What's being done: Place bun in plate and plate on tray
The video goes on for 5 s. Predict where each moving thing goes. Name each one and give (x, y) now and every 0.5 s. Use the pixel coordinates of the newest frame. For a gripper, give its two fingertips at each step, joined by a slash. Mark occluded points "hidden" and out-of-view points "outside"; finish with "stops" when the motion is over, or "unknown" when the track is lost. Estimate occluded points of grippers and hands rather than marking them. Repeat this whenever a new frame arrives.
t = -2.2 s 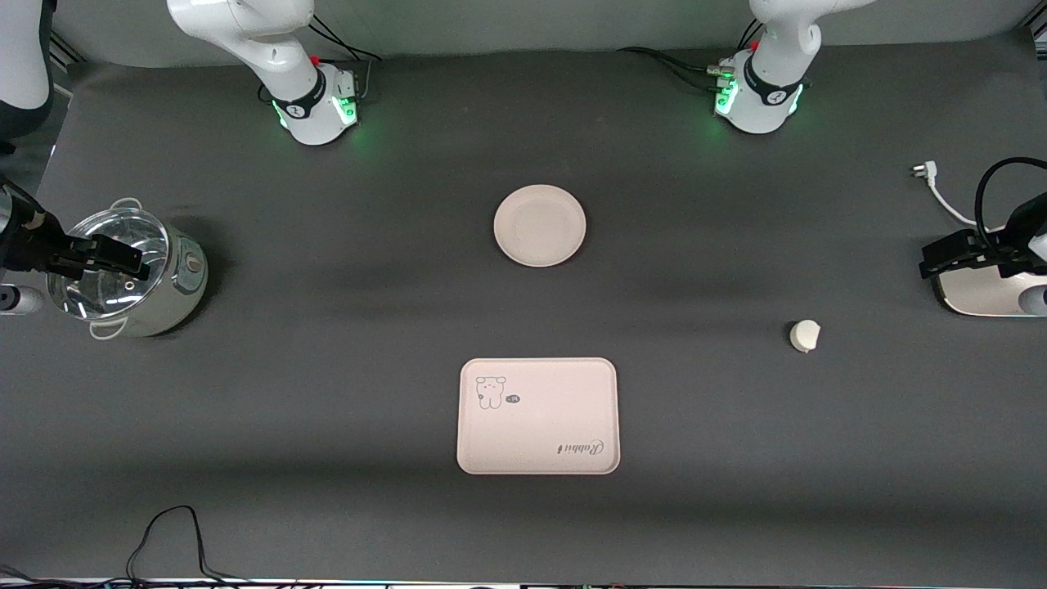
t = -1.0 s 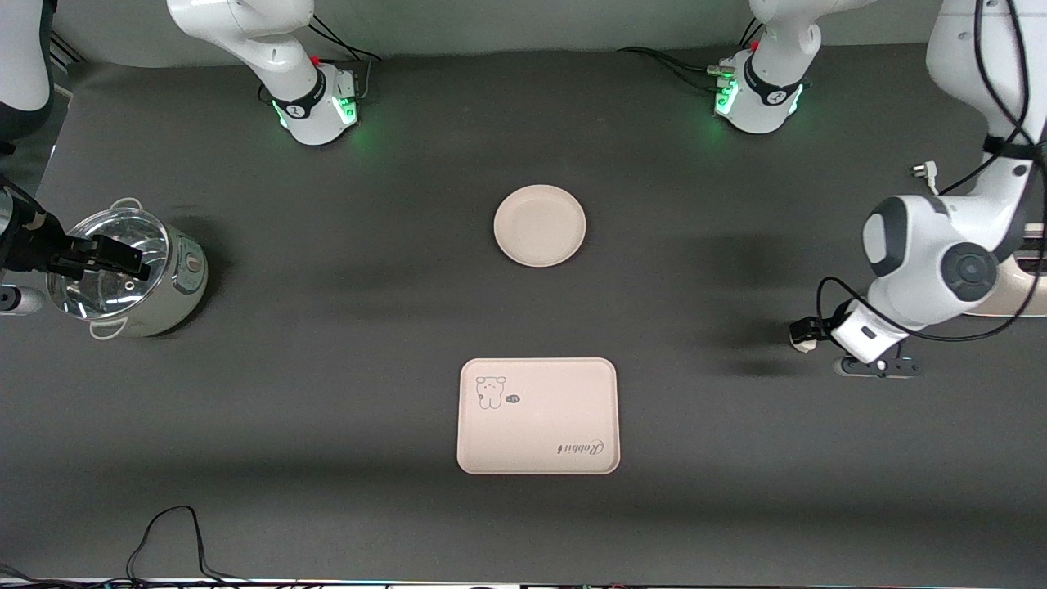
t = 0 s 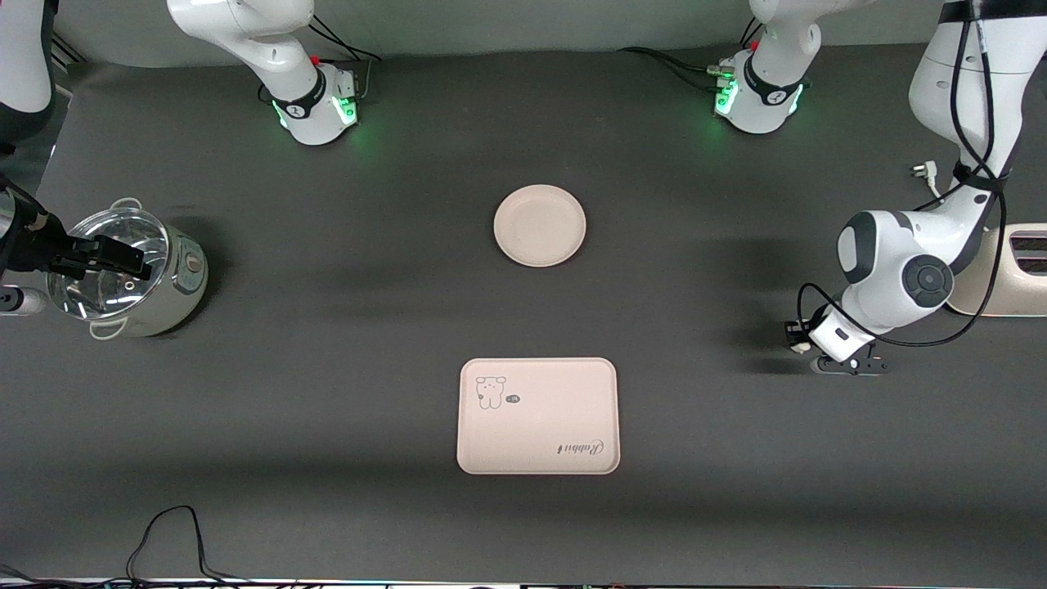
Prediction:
white bun: (805, 335) hidden hidden hidden hidden hidden hidden hidden (542, 245) stops
robot's left gripper: (790, 342)/(803, 343) (737, 313)/(742, 313) (583, 247)/(588, 247) (547, 243)/(551, 242) (536, 246)/(560, 241) (530, 249)/(571, 241) (600, 295)/(651, 292) (806, 306)/(871, 299) (908, 278)/(972, 265) (900, 265)/(963, 252) (895, 263)/(958, 251)
robot's right gripper: (86, 273)/(146, 274) (86, 273)/(146, 274) (86, 273)/(146, 274) (86, 273)/(146, 274) (86, 273)/(146, 274) (86, 273)/(146, 274) (87, 273)/(147, 274) (190, 256)/(249, 254) (401, 162)/(460, 163) (447, 147)/(504, 145) (459, 202)/(505, 197)

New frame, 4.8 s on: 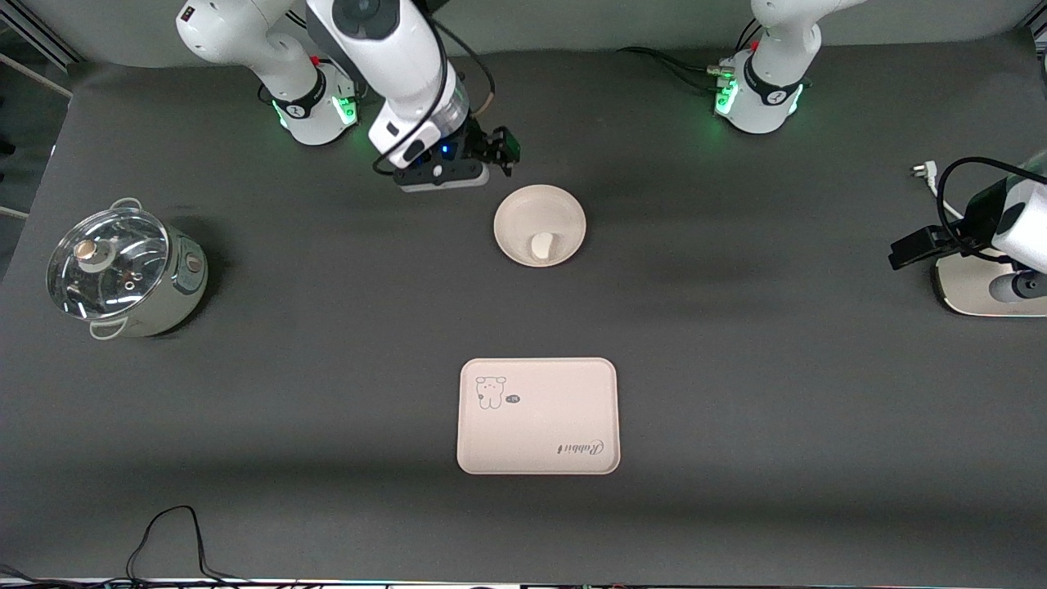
white bun: (542, 245) (542, 245) (542, 245) (542, 245) (542, 246) (543, 251) (544, 251) (539, 233) (543, 295) (551, 387) (556, 443)
round beige plate: (540, 226) (540, 226) (540, 226) (540, 226) (540, 226) (543, 231) (544, 230) (539, 211) (543, 269) (553, 357) (560, 412)
robot's right gripper: (455, 176)/(507, 171) (466, 215)/(508, 210) (473, 235)/(512, 232) (478, 234)/(511, 232) (491, 234)/(503, 232) (497, 233)/(500, 233) (499, 231)/(501, 231) (486, 213)/(488, 212) (487, 249)/(489, 249) (493, 363)/(495, 363) (506, 412)/(508, 412)

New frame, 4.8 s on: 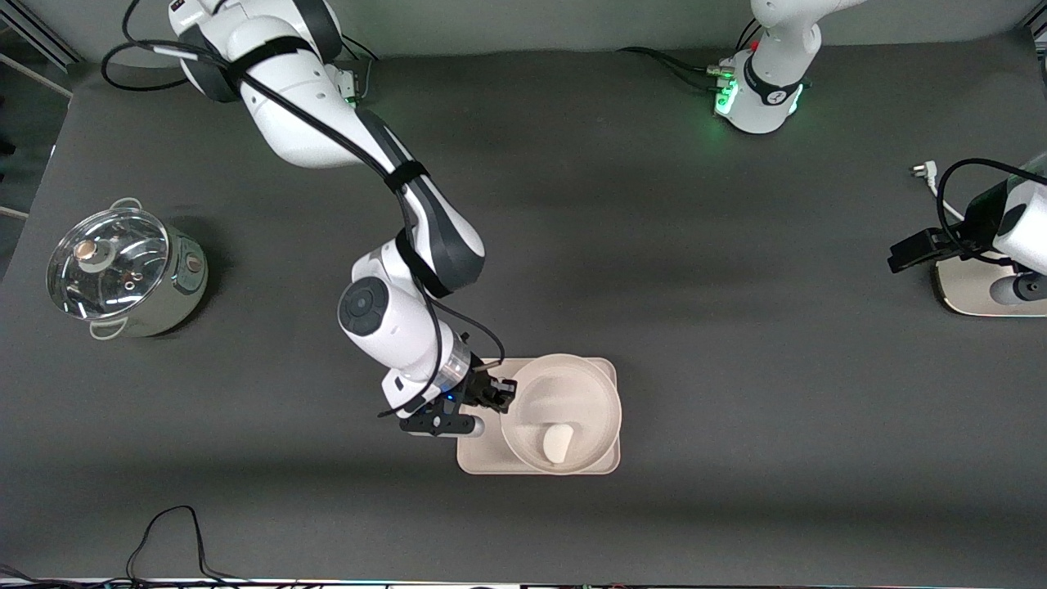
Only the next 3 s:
robot's right gripper: (503, 409)/(505, 409) (506, 408)/(508, 409) (504, 407)/(508, 407) (480, 400)/(515, 403) (358, 355)/(408, 361) (159, 269)/(216, 268) (82, 264)/(144, 265)

